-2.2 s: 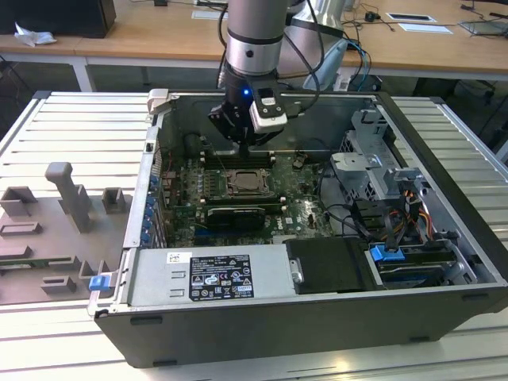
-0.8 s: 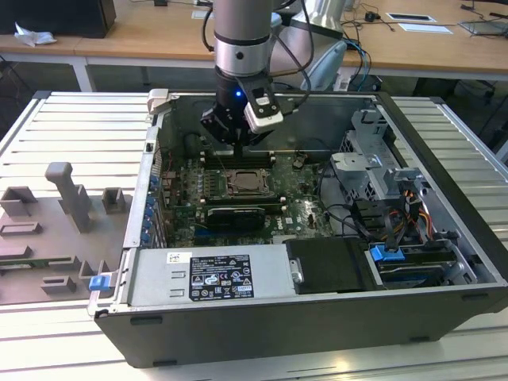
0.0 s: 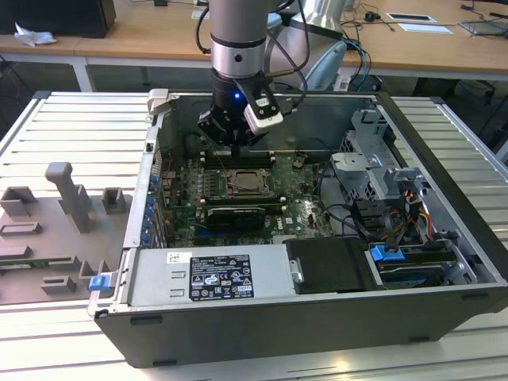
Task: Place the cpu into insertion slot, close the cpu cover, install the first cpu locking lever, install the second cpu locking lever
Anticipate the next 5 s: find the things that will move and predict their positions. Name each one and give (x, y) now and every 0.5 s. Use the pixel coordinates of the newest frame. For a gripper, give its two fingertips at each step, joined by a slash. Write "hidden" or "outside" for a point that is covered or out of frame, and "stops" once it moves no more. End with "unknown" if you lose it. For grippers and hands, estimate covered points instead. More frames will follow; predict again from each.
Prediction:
first metal CPU locking lever: (218, 158) (218, 158) (218, 158) (218, 158) (218, 158) (222, 158) (232, 156) (238, 160) (242, 163) stops
gripper: (236, 162)/(236, 162) (235, 162)/(234, 162) (229, 162)/(229, 162) (221, 161)/(221, 161) (209, 161)/(208, 161) (207, 156)/(206, 156) (208, 154)/(208, 154) (219, 153)/(219, 153) (226, 154)/(225, 154) (227, 156)/(227, 156) (234, 158)/(233, 158)

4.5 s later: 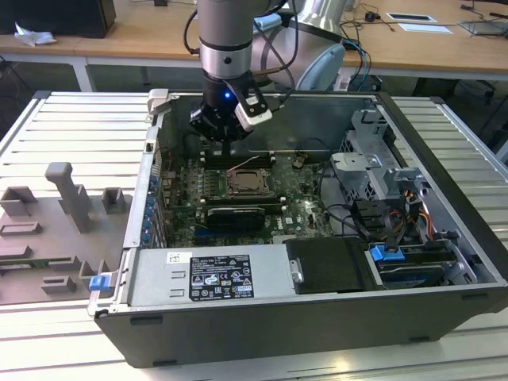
gripper: (227, 156)/(227, 156) (234, 158)/(233, 158) (237, 160)/(237, 160) (238, 161)/(237, 161) (241, 160)/(240, 160) (244, 160)/(243, 160) (248, 161)/(247, 161) (251, 162)/(251, 162) (253, 165)/(253, 165) stops

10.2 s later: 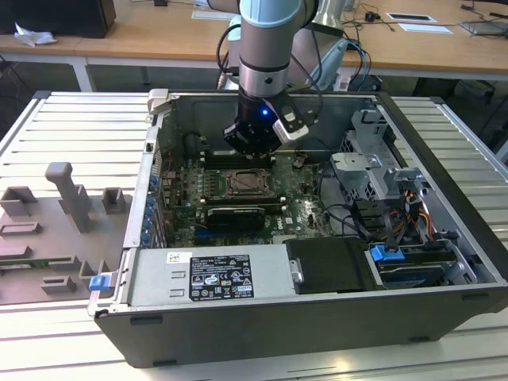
gripper: (255, 167)/(255, 167) (256, 163)/(255, 163) (256, 161)/(256, 161) (257, 166)/(257, 166) (257, 172)/(257, 172) (258, 178)/(257, 178) (259, 185)/(258, 185) (255, 188)/(255, 188) (245, 190)/(245, 190) (243, 191)/(242, 191) (240, 194)/(240, 194)

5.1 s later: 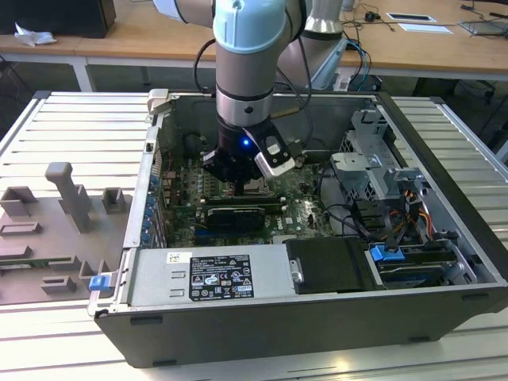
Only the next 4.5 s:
gripper: (240, 193)/(239, 193) (237, 194)/(236, 194) (235, 193)/(235, 193) (231, 194)/(230, 194) (229, 195)/(228, 195) (228, 196)/(228, 196) (227, 195)/(227, 195) (226, 195)/(225, 195) (225, 192)/(225, 192) (225, 188)/(225, 188)

